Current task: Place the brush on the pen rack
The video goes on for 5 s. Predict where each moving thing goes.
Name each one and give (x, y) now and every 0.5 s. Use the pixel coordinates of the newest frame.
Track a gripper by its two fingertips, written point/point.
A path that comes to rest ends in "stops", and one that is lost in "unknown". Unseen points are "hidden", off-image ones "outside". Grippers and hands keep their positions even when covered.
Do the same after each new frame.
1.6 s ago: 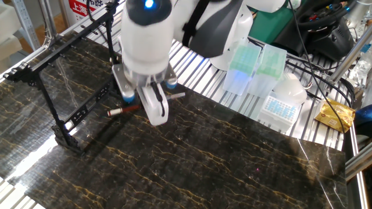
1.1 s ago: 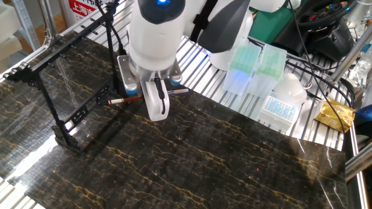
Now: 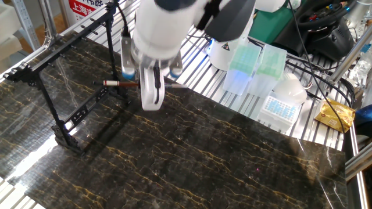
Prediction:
red-brown calligraphy brush: (141, 85) (144, 77) (146, 70) (141, 66) (136, 65) (135, 66) (133, 68) (132, 68) (131, 70) (130, 75) (130, 75)
gripper: (141, 86)/(141, 87) (149, 76)/(149, 77) (147, 69)/(147, 70) (141, 66)/(141, 67) (137, 66)/(137, 67) (134, 67)/(134, 67) (134, 69)/(134, 69) (133, 69)/(133, 69) (132, 73)/(132, 73) (131, 77)/(131, 78) (131, 77)/(131, 78)

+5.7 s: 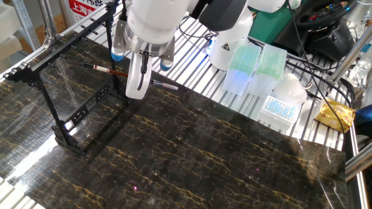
red-brown calligraphy brush: (130, 76) (124, 75) (124, 76) (123, 77) (123, 77) (123, 76) (122, 77) (120, 78) (117, 79) stops
gripper: (132, 78)/(132, 78) (125, 76)/(125, 77) (125, 78)/(125, 79) (125, 79)/(125, 80) (126, 78)/(126, 78) (124, 77)/(124, 78) (123, 78)/(123, 79) (122, 79)/(122, 80) (118, 80)/(118, 81) (117, 82)/(117, 82) (117, 83)/(117, 83)

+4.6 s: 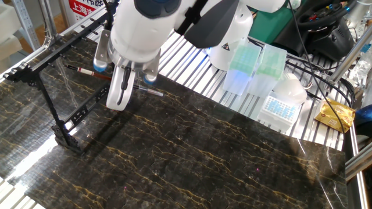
red-brown calligraphy brush: (115, 81) (115, 81) (113, 82) (112, 83) (104, 85) (74, 92) (67, 97) (69, 95) (70, 94) (72, 92) (74, 91)
gripper: (117, 83)/(117, 83) (117, 83)/(116, 83) (115, 83)/(115, 83) (115, 83)/(114, 83) (115, 83)/(114, 83) (115, 83)/(114, 83) (118, 71)/(111, 95) (122, 71)/(117, 100) (126, 75)/(131, 103) (129, 79)/(139, 105) (129, 79)/(140, 106)

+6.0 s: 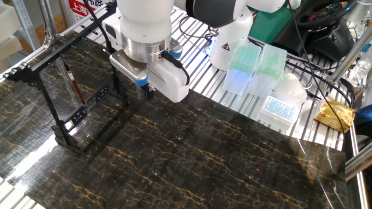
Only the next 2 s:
gripper: (146, 96)/(147, 98) (154, 99)/(154, 99) (165, 100)/(165, 100) (165, 94)/(165, 94) (165, 94)/(165, 94)

